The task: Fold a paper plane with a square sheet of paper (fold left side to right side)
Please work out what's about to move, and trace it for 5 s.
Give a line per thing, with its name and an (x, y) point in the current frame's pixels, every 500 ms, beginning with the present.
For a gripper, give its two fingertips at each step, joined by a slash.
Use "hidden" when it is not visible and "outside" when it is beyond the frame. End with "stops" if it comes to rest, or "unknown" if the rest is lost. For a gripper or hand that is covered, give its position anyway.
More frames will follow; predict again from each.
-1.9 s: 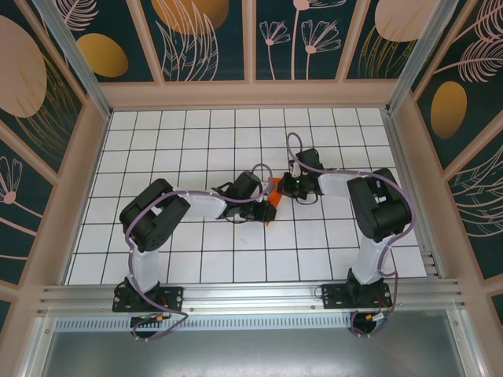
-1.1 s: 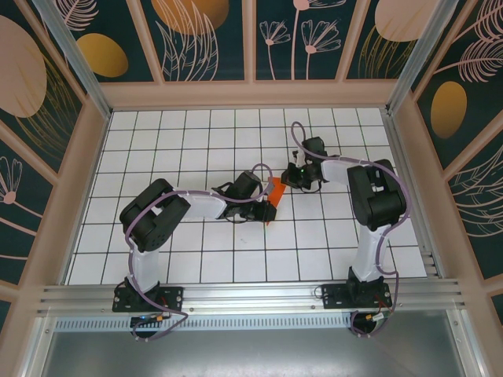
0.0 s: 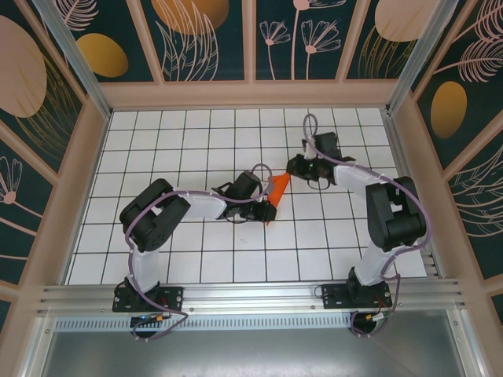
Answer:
orange paper plane: (277, 193) (277, 193) (277, 193) (277, 193) (280, 190) (272, 189) (264, 188) (257, 193) (269, 197) stops
robot's left gripper: (272, 217)/(275, 217) (272, 217)/(275, 217) (270, 222)/(273, 222) (267, 232)/(269, 233) (254, 214)/(260, 215) (226, 187)/(240, 187) (218, 181)/(235, 181) (208, 175)/(229, 174) (202, 174)/(225, 172) (196, 176)/(221, 174) (195, 177)/(221, 175)
robot's right gripper: (287, 168)/(289, 169) (278, 187)/(280, 188) (278, 188)/(280, 189) (278, 188)/(280, 189) (280, 164)/(290, 167) (283, 187)/(297, 193) (280, 196)/(280, 196) (266, 198)/(266, 198) (275, 185)/(286, 188) (266, 203)/(280, 204) (261, 205)/(275, 205)

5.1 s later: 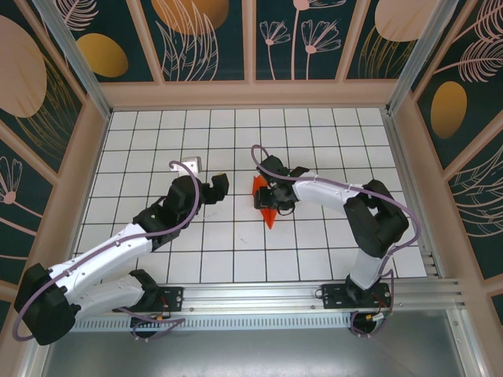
orange paper plane: (266, 197) (267, 197) (258, 178) (254, 167) stops
robot's left gripper: (195, 177)/(221, 175) (195, 177)/(222, 175) (193, 177)/(221, 175) (191, 179)/(220, 177) (192, 179)/(220, 178) (190, 178)/(219, 177) (157, 169)/(185, 159) (122, 174)/(151, 162) (119, 186)/(148, 175) (131, 182)/(159, 176) (129, 173)/(157, 167)
robot's right gripper: (260, 204)/(275, 205) (264, 207)/(272, 207) (258, 187)/(259, 187) (254, 172)/(255, 172) (253, 175)/(259, 175) (248, 169)/(264, 168) (295, 149)/(325, 152) (352, 177)/(379, 188) (345, 172)/(372, 178) (337, 171)/(363, 174) (338, 170)/(364, 173)

